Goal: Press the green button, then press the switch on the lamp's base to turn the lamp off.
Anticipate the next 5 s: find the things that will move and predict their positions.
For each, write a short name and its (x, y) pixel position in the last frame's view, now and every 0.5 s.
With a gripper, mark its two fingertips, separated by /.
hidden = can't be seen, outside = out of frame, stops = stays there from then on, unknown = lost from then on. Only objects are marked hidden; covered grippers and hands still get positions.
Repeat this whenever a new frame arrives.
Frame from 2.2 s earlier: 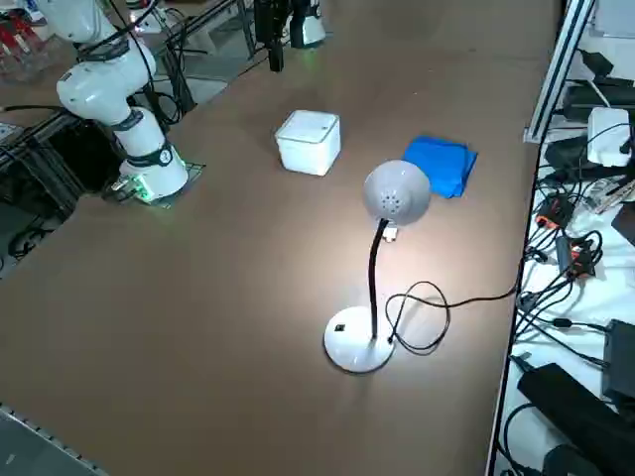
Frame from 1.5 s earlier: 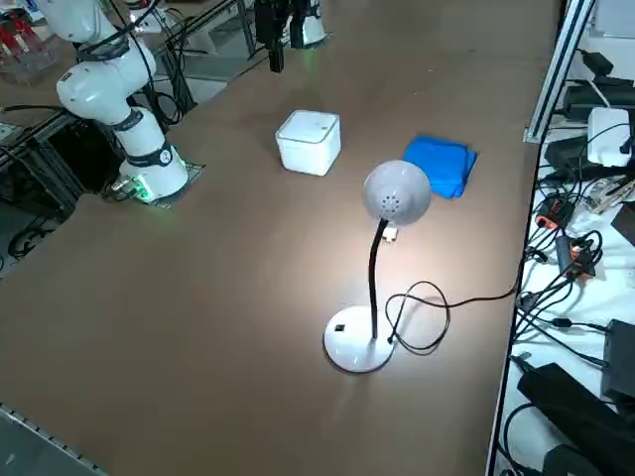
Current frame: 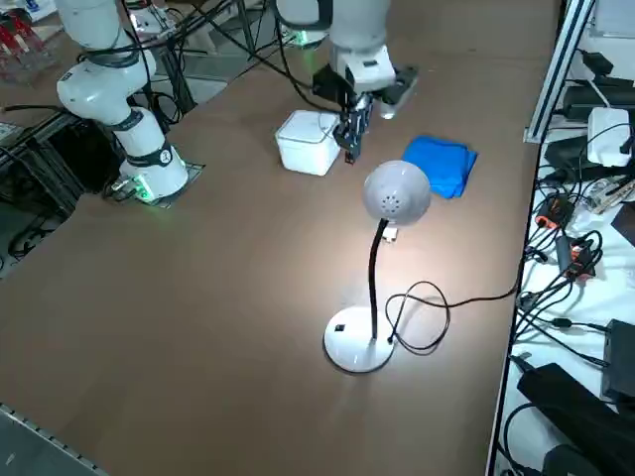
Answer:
gripper: (352, 158)/(352, 157) (393, 190)/(393, 190) (397, 202)/(397, 201) (395, 210)/(395, 210) (394, 214)/(394, 213) (394, 215)/(394, 214) (399, 207)/(399, 207) (368, 162)/(368, 162) (309, 167)/(310, 167) (282, 234)/(283, 233) (306, 284)/(306, 284)

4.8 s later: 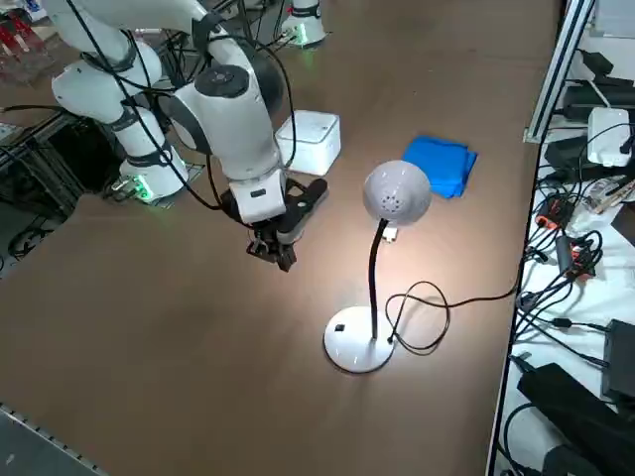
gripper: (287, 265)/(287, 264) (321, 301)/(322, 300) (331, 317)/(332, 317) (334, 318)/(334, 318) (338, 321)/(338, 321) (338, 322)/(338, 322) (337, 323)/(338, 322) (339, 318)/(339, 317) (292, 254)/(292, 254) (255, 191)/(261, 184) (278, 140)/(300, 112)

